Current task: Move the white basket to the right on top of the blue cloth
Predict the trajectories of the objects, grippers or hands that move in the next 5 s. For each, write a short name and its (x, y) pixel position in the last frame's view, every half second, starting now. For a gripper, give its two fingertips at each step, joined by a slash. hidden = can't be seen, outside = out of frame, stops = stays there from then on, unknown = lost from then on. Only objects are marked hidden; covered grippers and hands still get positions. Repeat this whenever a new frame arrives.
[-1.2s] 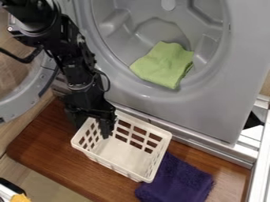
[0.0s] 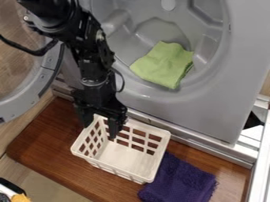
white plastic basket: (121, 147) (121, 147) (121, 147) (122, 146) (124, 143) (125, 141) (140, 145) (157, 151) (180, 163) (194, 167) (203, 171)
black robot gripper: (86, 127)/(112, 139) (107, 130)/(134, 143) (132, 140)/(159, 156) (144, 149)/(167, 164) (149, 153)/(165, 166) (153, 157)/(163, 168) (170, 160)/(179, 169) (190, 163)/(200, 171) (216, 175)/(227, 180) (231, 188)/(244, 193) (225, 187)/(256, 200)

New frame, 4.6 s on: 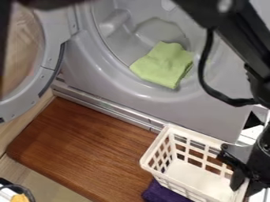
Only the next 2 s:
white plastic basket: (197, 168) (203, 171) stops
black robot gripper: (234, 190)/(247, 196) (225, 187)/(257, 200) (225, 185)/(262, 200) (223, 172)/(264, 191) (216, 152)/(259, 173)

